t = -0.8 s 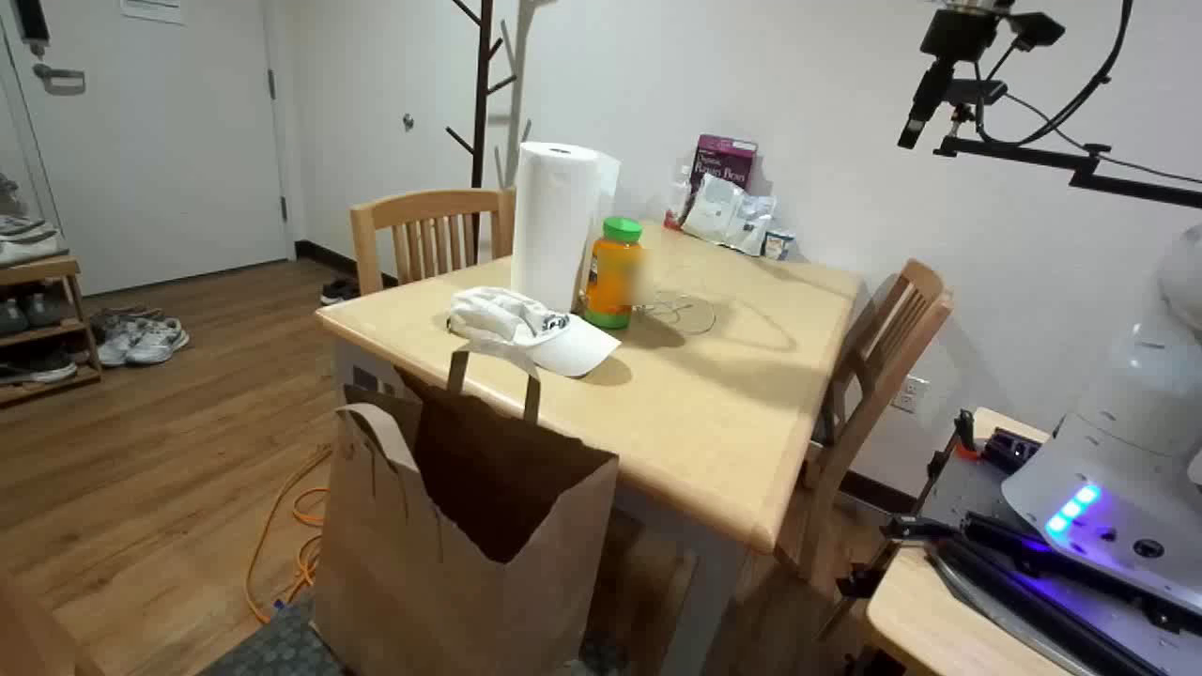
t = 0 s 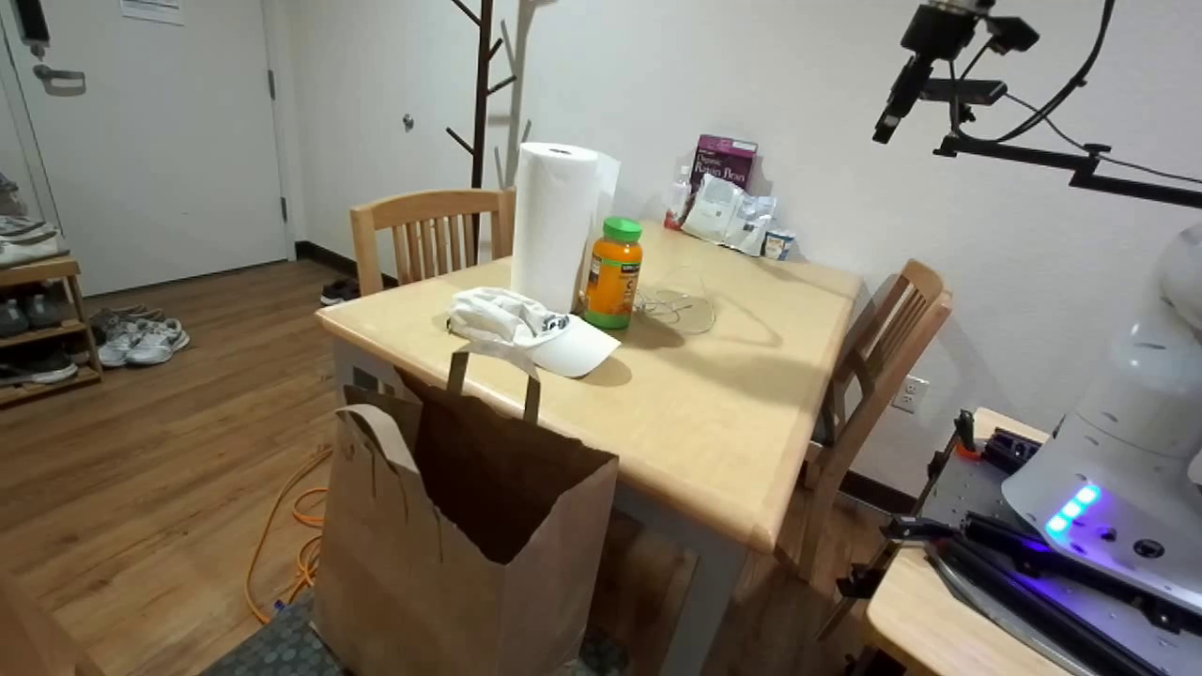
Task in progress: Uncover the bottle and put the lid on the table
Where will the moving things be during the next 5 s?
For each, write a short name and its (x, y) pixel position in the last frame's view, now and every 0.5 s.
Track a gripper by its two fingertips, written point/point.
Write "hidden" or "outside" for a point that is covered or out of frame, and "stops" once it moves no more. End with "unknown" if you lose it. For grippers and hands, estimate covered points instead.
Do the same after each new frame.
green bottle lid: (622, 229) (622, 229) (622, 229) (622, 229) (622, 229) (622, 229) (622, 229) (622, 229) (619, 229) (617, 220) (642, 210)
gripper: (881, 131)/(878, 142) (801, 135)/(802, 150) (728, 147)/(732, 164) (691, 163)/(696, 178) (681, 173)/(681, 188) (656, 199)/(646, 212) (648, 203)/(629, 216) (641, 222)/(619, 234) (631, 228)/(614, 239) (630, 225)/(613, 236) (635, 187)/(619, 198)

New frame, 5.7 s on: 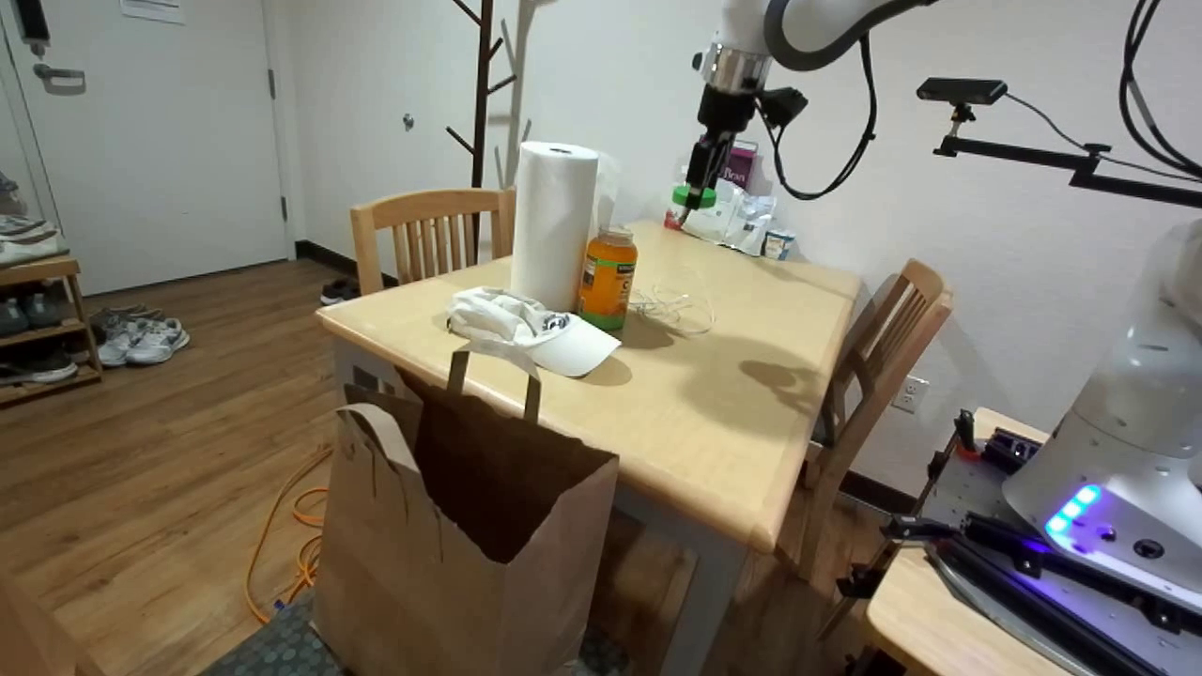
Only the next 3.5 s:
green bottle lid: (693, 197) (733, 256) (748, 293) (744, 296) (731, 310) (724, 341) (712, 351) (712, 351)
gripper: (705, 195)/(691, 207) (744, 254)/(734, 268) (753, 288)/(754, 306) (746, 291)/(751, 310) (735, 301)/(740, 321) (726, 334)/(732, 354) (712, 343)/(718, 363) (715, 329)/(720, 351)

